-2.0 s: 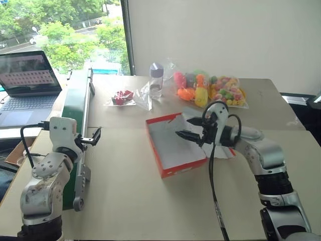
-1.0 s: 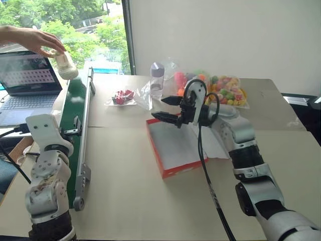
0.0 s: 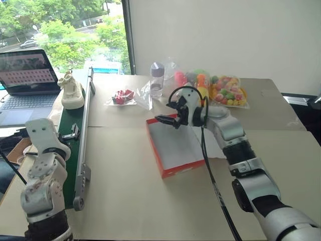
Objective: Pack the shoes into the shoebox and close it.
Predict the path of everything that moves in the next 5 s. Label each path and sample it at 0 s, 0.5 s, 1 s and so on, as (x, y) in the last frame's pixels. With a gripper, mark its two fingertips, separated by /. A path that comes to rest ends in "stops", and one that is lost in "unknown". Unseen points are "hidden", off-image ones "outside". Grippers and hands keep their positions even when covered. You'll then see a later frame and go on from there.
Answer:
cream perforated shoe: (72, 92) (65, 110) (66, 125) (65, 130) (70, 116) (117, 65) (160, 73) (169, 82) (175, 89) (185, 106) (188, 132)
left gripper: (47, 128)/(75, 124) (47, 116)/(74, 112) (56, 126)/(72, 123) (60, 128)/(70, 126) (64, 110)/(72, 108) (114, 65)/(124, 63) (157, 74)/(167, 75) (166, 88)/(175, 89) (155, 108)/(162, 116) (144, 114)/(152, 127) (144, 122)/(152, 135)
right gripper: (154, 117)/(166, 104) (157, 118)/(169, 107) (159, 118)/(170, 107) (160, 119)/(172, 107) (161, 109)/(172, 99) (163, 65)/(173, 65) (163, 66)/(172, 66) (168, 67)/(174, 68) (177, 75)/(180, 74) (181, 95)/(185, 94) (183, 122)/(187, 119)

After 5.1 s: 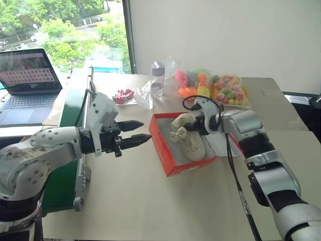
cream perforated shoe: (189, 138) (187, 138) (184, 140) (181, 141) stops
cream perforated shoe: hidden hidden hidden (70, 57) (76, 77) (72, 94) (69, 109) (70, 117) (97, 94) (159, 46) (167, 59)
left gripper: (144, 124)/(152, 136) (118, 124)/(132, 133) (86, 124)/(107, 128) (54, 124)/(82, 124) (38, 123)/(64, 121) (50, 119)/(77, 116) (53, 122)/(79, 120) (59, 124)/(81, 122) (86, 106)/(104, 103) (141, 70)/(164, 64) (149, 79)/(173, 77)
right gripper: (183, 127)/(188, 124) (171, 123)/(177, 117) (157, 117)/(163, 108) (143, 112)/(149, 99) (136, 123)/(143, 107) (140, 122)/(147, 106) (143, 120)/(152, 105) (146, 119)/(155, 104) (151, 98)/(160, 87) (163, 52)/(173, 52) (167, 55)/(175, 55)

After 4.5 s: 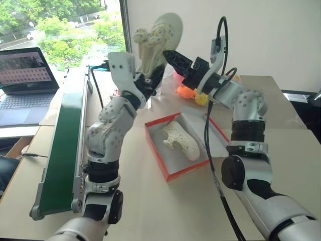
cream perforated shoe: (181, 141) (181, 141) (181, 141) (181, 141) (181, 141) (181, 141) (182, 141) (183, 141) (184, 143) (187, 143) (190, 142)
cream perforated shoe: (159, 46) (167, 59) (176, 73) (182, 99) (172, 132) (170, 142) (169, 146) (168, 149) (168, 152) (170, 151) (172, 148)
left gripper: (141, 70)/(164, 64) (149, 79)/(173, 77) (155, 89)/(178, 90) (135, 97)/(154, 103) (134, 101)/(153, 108) (131, 104)/(150, 111) (131, 106)/(150, 113) (132, 107)/(152, 115) (132, 107)/(152, 116) (136, 107)/(155, 116) (141, 107)/(159, 117)
right gripper: (163, 52)/(173, 52) (167, 55)/(175, 55) (171, 59)/(177, 59) (172, 83)/(178, 81) (158, 119)/(165, 116) (156, 132)/(162, 128) (155, 136)/(161, 133) (155, 140)/(162, 136) (154, 145)/(161, 141) (157, 142)/(164, 139) (162, 135)/(169, 132)

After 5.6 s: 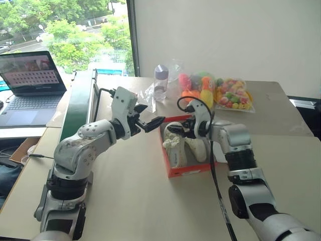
red shoebox with hinged lid: (198, 143) (197, 143) (196, 143) (196, 143) (194, 143) (198, 144) (200, 144) (201, 143) (203, 141) (205, 133) (193, 136)
left gripper: (147, 106)/(165, 117) (147, 119)/(160, 134) (143, 129)/(154, 147) (138, 132)/(148, 152) (133, 134)/(144, 155) (141, 136)/(148, 158) (149, 137)/(152, 159) (154, 135)/(154, 158) (149, 134)/(151, 157) (146, 134)/(148, 156) (141, 132)/(145, 155)
right gripper: (167, 128)/(176, 124) (174, 126)/(179, 122) (176, 134)/(179, 129) (172, 143)/(175, 140) (167, 145)/(170, 143) (185, 126)/(188, 124) (210, 138)/(213, 137) (226, 174)/(230, 173) (228, 166)/(231, 165) (242, 130)/(245, 129) (208, 102)/(211, 100)

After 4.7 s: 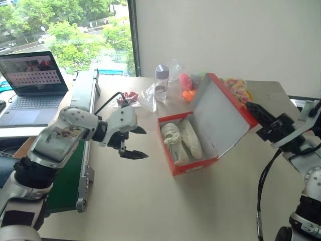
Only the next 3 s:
red shoebox with hinged lid: (203, 129) (186, 142) (185, 143) (189, 145) (187, 145) (186, 145) (181, 145)
left gripper: (146, 134)/(148, 156) (137, 132)/(142, 154) (127, 132)/(135, 154) (131, 137)/(140, 157) (132, 136)/(142, 153) (135, 136)/(145, 153) (137, 135)/(146, 152)
right gripper: (246, 103)/(249, 102) (184, 100)/(187, 99) (160, 136)/(163, 134) (165, 138)/(168, 136) (168, 132)/(171, 130) (168, 132)/(171, 130) (165, 139)/(167, 137)

